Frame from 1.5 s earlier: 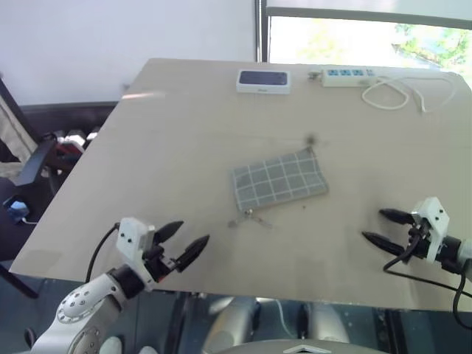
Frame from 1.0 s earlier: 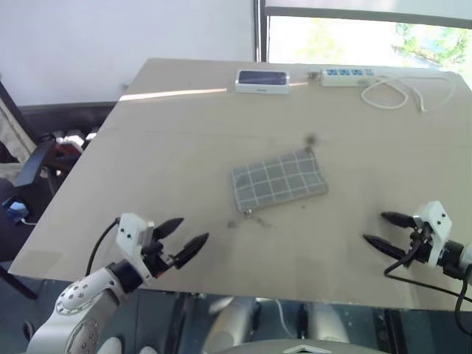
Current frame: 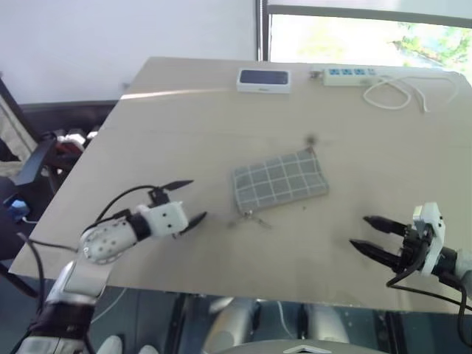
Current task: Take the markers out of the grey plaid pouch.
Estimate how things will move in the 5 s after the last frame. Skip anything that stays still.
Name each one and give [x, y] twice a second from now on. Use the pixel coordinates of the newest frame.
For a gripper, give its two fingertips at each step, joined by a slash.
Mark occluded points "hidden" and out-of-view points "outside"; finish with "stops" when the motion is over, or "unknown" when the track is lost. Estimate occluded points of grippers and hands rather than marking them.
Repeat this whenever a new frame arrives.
grey plaid pouch: [280, 179] [289, 178] [299, 176] [305, 176] [304, 177] [292, 174] [302, 164] [313, 168] [313, 169] [312, 176] [308, 183]
left gripper: [194, 181]/[207, 212] [231, 186]/[236, 207] [268, 191]/[266, 202] [285, 193]/[279, 201] [285, 196]/[279, 203] [273, 193]/[270, 197] [278, 180]/[278, 185] [285, 180]/[284, 187] [289, 178]/[288, 184] [290, 182]/[289, 188] [291, 186]/[291, 193]
right gripper: [363, 218]/[349, 240] [341, 211]/[327, 237] [319, 204]/[305, 233] [301, 202]/[293, 221] [333, 194]/[330, 199] [372, 178]/[370, 180] [327, 179]/[326, 182] [310, 176]/[308, 179] [302, 174]/[301, 177] [297, 184]/[297, 189] [300, 187]/[300, 195]

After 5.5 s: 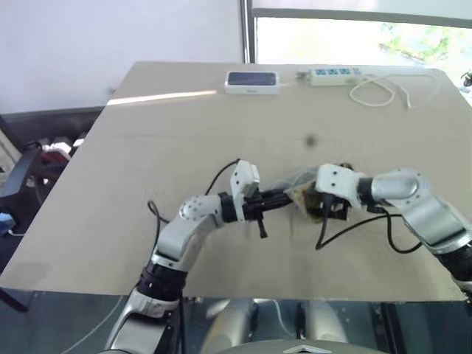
grey plaid pouch: [305, 191] [305, 190] [307, 191] [310, 191] [309, 189] [309, 186] [307, 186] [303, 190] [300, 193] [296, 190] [296, 184]
green highlighter marker: hidden hidden hidden [323, 192] [346, 190] [376, 188] [388, 187] hidden hidden hidden hidden
left gripper: [293, 191]/[294, 198] [288, 192]/[289, 197] [283, 189]/[284, 193] [278, 187]/[279, 190] [276, 186]/[277, 188] [274, 185]/[275, 187] [274, 187]/[275, 190] [280, 194]/[280, 199] [285, 200]/[286, 207] [285, 204]/[284, 213] [280, 200]/[279, 208]
right gripper: [303, 191]/[303, 201] [301, 189]/[301, 200] [304, 185]/[305, 198] [308, 181]/[308, 196] [336, 172]/[331, 188] [373, 160]/[359, 177] [367, 159]/[352, 177] [333, 174]/[325, 189] [300, 189]/[298, 202] [287, 193]/[288, 203] [294, 191]/[294, 198]

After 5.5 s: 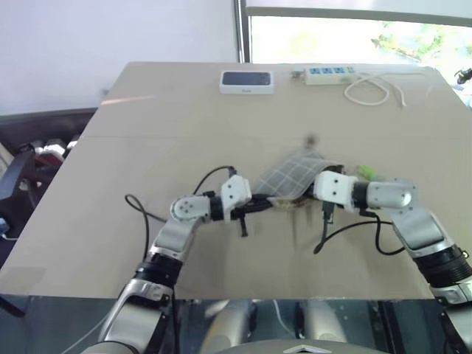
grey plaid pouch: [296, 179] [302, 171] [307, 179] [298, 180] [287, 180] [305, 182] [310, 204] [301, 203] stops
left gripper: [276, 196]/[274, 203] [268, 184]/[268, 190] [268, 182]/[269, 188] [271, 184]/[272, 190] [273, 186]/[274, 192] [280, 184]/[282, 190] [281, 204]/[282, 209] [279, 205]/[281, 211] [277, 206]/[278, 211] [271, 201]/[271, 205] [266, 203]/[267, 208]
right gripper: [301, 188]/[300, 193] [311, 179]/[310, 182] [296, 176]/[297, 186] [287, 179]/[288, 191] [274, 181]/[276, 193] [291, 182]/[292, 195] [290, 202]/[294, 215] [283, 206]/[287, 216] [281, 206]/[283, 213] [286, 195]/[287, 200] [302, 176]/[305, 184]

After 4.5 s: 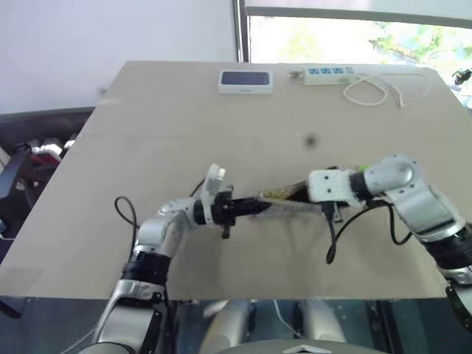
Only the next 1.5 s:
grey plaid pouch: [302, 199] [300, 202] [293, 192] [275, 175]
black marker with red cap: hidden [312, 182] [347, 137] [353, 188]
left gripper: [271, 201]/[271, 205] [266, 203]/[267, 208] [252, 187]/[253, 191] [239, 175]/[240, 178]
right gripper: [286, 195]/[287, 200] [302, 176]/[305, 184] [346, 133]/[340, 145] [370, 156]/[353, 183]

